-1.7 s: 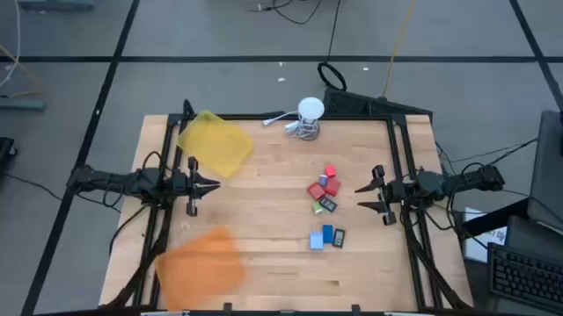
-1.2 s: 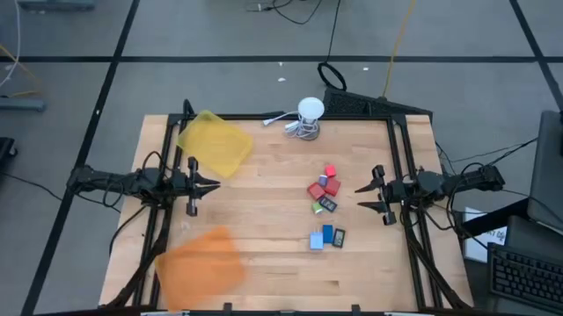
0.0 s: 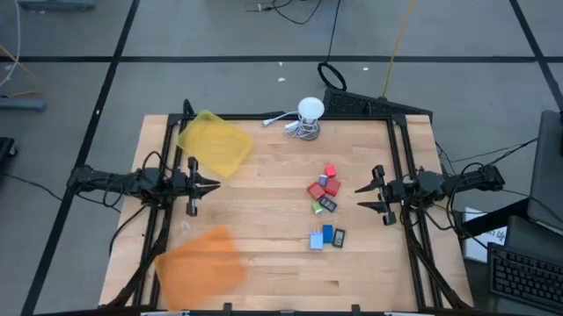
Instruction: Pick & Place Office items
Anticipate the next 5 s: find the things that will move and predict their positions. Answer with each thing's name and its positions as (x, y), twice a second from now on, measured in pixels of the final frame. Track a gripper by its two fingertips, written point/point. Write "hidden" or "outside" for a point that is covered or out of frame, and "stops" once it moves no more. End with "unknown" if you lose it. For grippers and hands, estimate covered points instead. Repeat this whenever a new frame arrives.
robot's right gripper: (356, 204)/(354, 194) (356, 204)/(354, 194) (356, 204)/(354, 194) (356, 204)/(354, 194) (357, 204)/(354, 194) (357, 196)/(355, 187) (342, 197)/(345, 182) (333, 195)/(340, 179) (330, 194)/(337, 178) stops

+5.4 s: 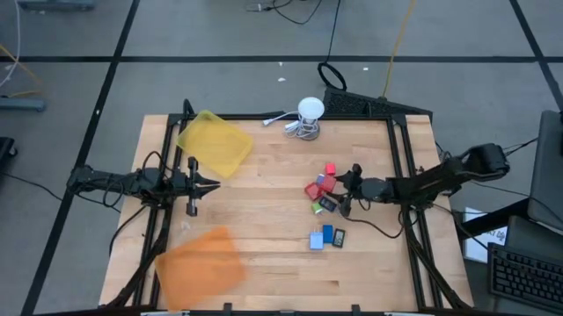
red charger block: (328, 183) (329, 182) (328, 175) (320, 167) (307, 166) (301, 167) (299, 167) (300, 165) (277, 154) (237, 138) (215, 135)
robot's left gripper: (221, 184)/(221, 187) (219, 182)/(219, 184) (215, 173)/(215, 176) (224, 165)/(224, 167) (253, 157)/(257, 164) (294, 161)/(300, 172) (298, 163)/(302, 173) (299, 160)/(302, 165) (288, 146)/(292, 152) (235, 134)/(239, 138) (212, 134)/(217, 135)
robot's right gripper: (325, 191)/(329, 179) (327, 191)/(330, 177) (327, 181)/(331, 167) (319, 175)/(323, 160) (298, 175)/(301, 160) (297, 175)/(300, 161) (299, 171)/(302, 157) (299, 171)/(302, 157) (307, 170)/(314, 151) (322, 159)/(331, 141) (325, 148)/(334, 133)

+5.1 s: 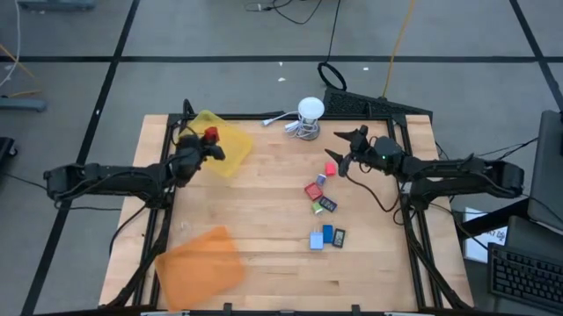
pink charger cube: (330, 169) (330, 169) (330, 169) (330, 169) (330, 169) (330, 169) (329, 170) (322, 168) (314, 166) (308, 164) (307, 165)
robot's left gripper: (210, 135)/(215, 135) (206, 138)/(212, 137) (201, 136)/(214, 136) (224, 131)/(235, 136) (231, 131)/(239, 138) (231, 132)/(239, 139) (232, 133)/(240, 140) (236, 138)/(242, 145) (243, 151)/(247, 159) (264, 157)/(269, 168) (294, 157)/(300, 168)
robot's right gripper: (325, 148)/(333, 133) (324, 149)/(331, 134) (324, 151)/(331, 135) (330, 169)/(335, 153) (325, 176)/(328, 161) (327, 175)/(329, 163) (328, 174)/(330, 165) (326, 175)/(326, 166) (315, 172)/(316, 162) (307, 168)/(308, 160) (305, 170)/(307, 162)

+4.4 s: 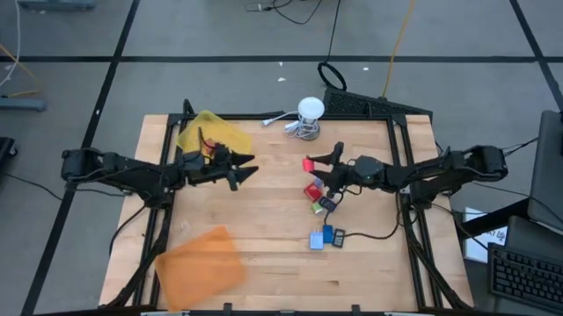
pink charger cube: (308, 164) (307, 165) (306, 165) (305, 165) (304, 166) (301, 167) (299, 168) (288, 153) (254, 143) (215, 135) (198, 139)
robot's left gripper: (257, 158)/(261, 168) (289, 156)/(295, 167) (302, 158)/(307, 170) (302, 159)/(307, 171) (302, 160)/(307, 171) (303, 163)/(307, 172) (303, 163)/(306, 170) (294, 151)/(298, 157) (255, 138)/(261, 143) (214, 133)/(221, 134) (196, 137)/(204, 136)
robot's right gripper: (308, 168)/(309, 160) (305, 171)/(307, 162) (305, 170)/(307, 162) (305, 169)/(308, 161) (304, 171)/(306, 163) (302, 174)/(304, 165) (300, 173)/(302, 165) (306, 166)/(313, 151) (313, 162)/(321, 146) stops

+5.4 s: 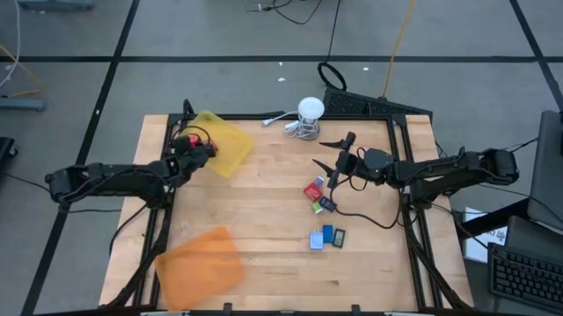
robot's left gripper: (191, 140)/(199, 139) (188, 140)/(202, 138) (221, 150)/(231, 151) (239, 170)/(241, 182) (241, 170)/(243, 181) (244, 162)/(248, 170) stops
robot's right gripper: (313, 158)/(319, 143) (313, 157)/(319, 142) (313, 161)/(319, 147) (323, 217)/(316, 204) (324, 224)/(319, 209) (320, 187)/(326, 175) (311, 184)/(316, 173) (318, 203)/(317, 191) (320, 195)/(320, 182) (317, 182)/(321, 170) (317, 184)/(321, 173)

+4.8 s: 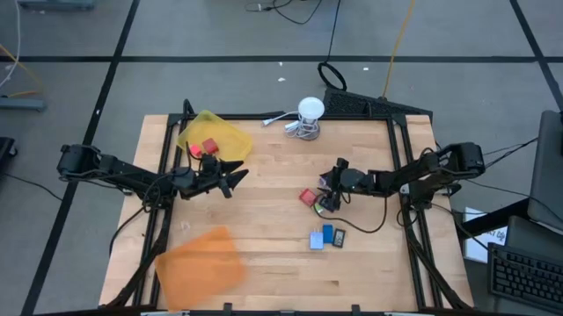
purple charger cube: (323, 183) (323, 181) (323, 180) (323, 179) (323, 178) (323, 177) (323, 176) stops
robot's right gripper: (317, 187)/(319, 176) (316, 188)/(321, 174) (322, 199)/(324, 186) (326, 188)/(331, 177) (324, 187)/(330, 177) (326, 182)/(333, 171) (329, 177)/(336, 166) (330, 172)/(338, 161) (327, 174)/(335, 163) (322, 178)/(328, 166) (320, 180)/(325, 168)

